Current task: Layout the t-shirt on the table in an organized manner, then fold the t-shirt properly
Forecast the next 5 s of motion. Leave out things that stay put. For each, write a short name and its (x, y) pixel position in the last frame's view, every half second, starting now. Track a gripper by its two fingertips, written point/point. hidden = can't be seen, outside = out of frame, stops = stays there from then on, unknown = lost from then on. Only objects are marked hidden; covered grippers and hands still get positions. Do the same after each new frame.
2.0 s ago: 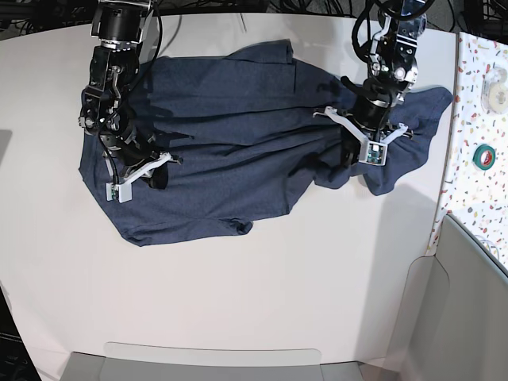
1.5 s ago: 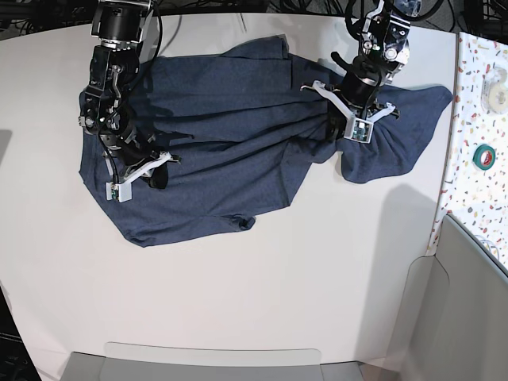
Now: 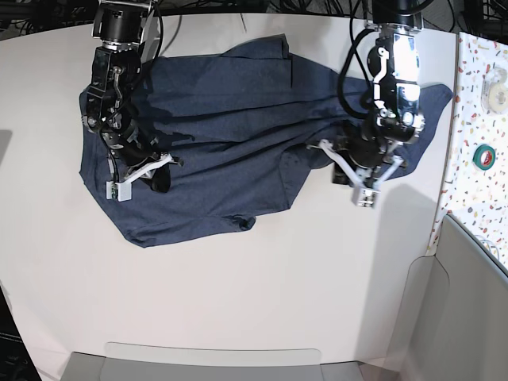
dark blue t-shirt: (238, 137) (240, 138) (245, 141) (259, 148) (259, 148) (259, 148) (257, 147) (254, 146) stops
robot's left gripper: (338, 182)/(334, 181) (364, 164)/(360, 164) (389, 175)/(386, 175) (424, 174)/(421, 175) (430, 210)/(418, 215) (407, 208)/(395, 216) (370, 205)/(355, 210) (330, 191)/(316, 194) (343, 198)/(329, 199) (355, 217)/(338, 222) (354, 201)/(337, 206)

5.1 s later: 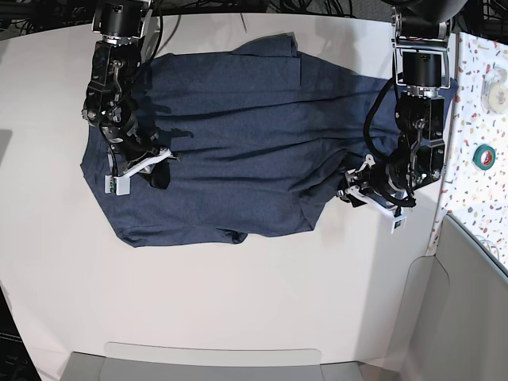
robot's left gripper: (352, 191)/(336, 197) (348, 186)/(334, 190) (341, 190)/(340, 191) (382, 211)/(382, 212) (400, 206)/(400, 206) (383, 207)/(380, 209) (361, 181)/(357, 182) (400, 211)/(399, 212) (398, 196)/(397, 197) (396, 203)/(394, 204) (436, 199)/(435, 200)

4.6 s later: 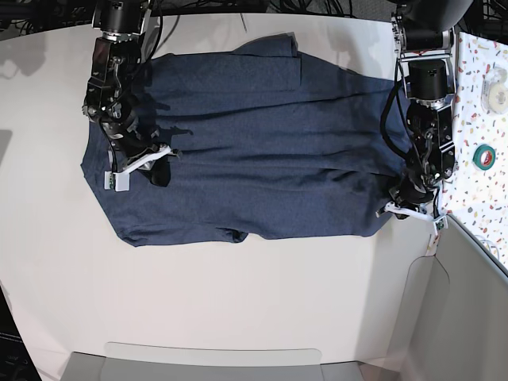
robot's left gripper: (399, 206)/(397, 207) (438, 198)/(437, 200) (421, 205)/(419, 207) (408, 212)/(405, 214) (396, 202)/(393, 204) (392, 193)/(389, 195) (416, 196)/(414, 197) (439, 198)/(437, 199) (429, 218)/(425, 221) (417, 213)/(406, 223) (410, 216)/(398, 228)

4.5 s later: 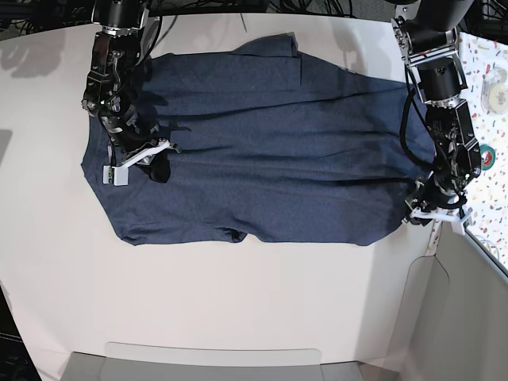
robot's left gripper: (417, 213)/(406, 223) (410, 216)/(398, 228) (385, 218)/(381, 221) (380, 229)/(379, 229) (367, 169)/(366, 169) (353, 164)/(343, 163) (361, 199)/(344, 204) (347, 187)/(325, 196) (354, 191)/(330, 199) (357, 189)/(331, 193) (350, 199)/(350, 199)

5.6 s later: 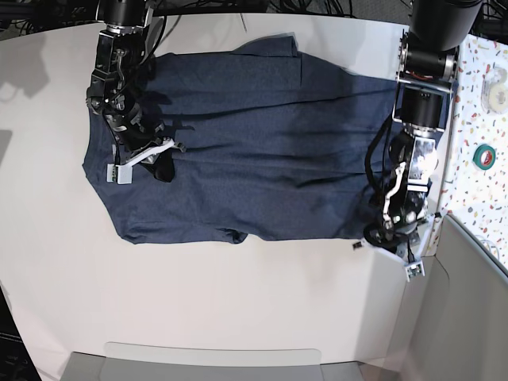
dark blue t-shirt: (260, 148) (263, 148) (263, 148) (262, 148) (262, 148) (262, 148) (262, 148) (252, 148) (227, 148) (213, 148) (213, 148)
robot's left gripper: (388, 246)/(388, 246) (428, 257)/(427, 257) (445, 257)/(423, 268) (467, 237)/(447, 250) (441, 179)/(439, 181) (425, 165)/(425, 165) (419, 155)/(418, 156) (418, 148)/(417, 149) (416, 141)/(415, 141) (393, 128)/(391, 128) (391, 127)/(390, 127)
robot's right gripper: (172, 160)/(172, 160) (172, 158)/(172, 158) (170, 159)/(170, 159) (156, 182)/(156, 182) (136, 197)/(136, 197) (122, 150)/(122, 150) (112, 133)/(112, 133) (107, 132)/(107, 132) (70, 140)/(70, 140) (58, 166)/(58, 166) (131, 153)/(116, 153)

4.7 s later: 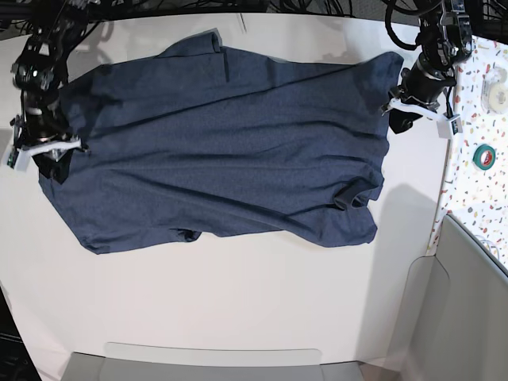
robot's left gripper: (392, 127)/(390, 128) (381, 114)/(379, 114) (371, 99)/(369, 99) (377, 120)/(376, 120) (394, 129)/(392, 129) (389, 128)/(387, 129) stops
robot's right gripper: (68, 175)/(58, 170) (143, 132)/(131, 134) (102, 115)/(91, 116) (87, 96)/(80, 96) (57, 99)/(50, 100) (128, 124)/(108, 135) (190, 82)/(181, 105) (196, 68)/(191, 91) (225, 34)/(223, 58) (222, 50)/(215, 72) (225, 49)/(219, 70)

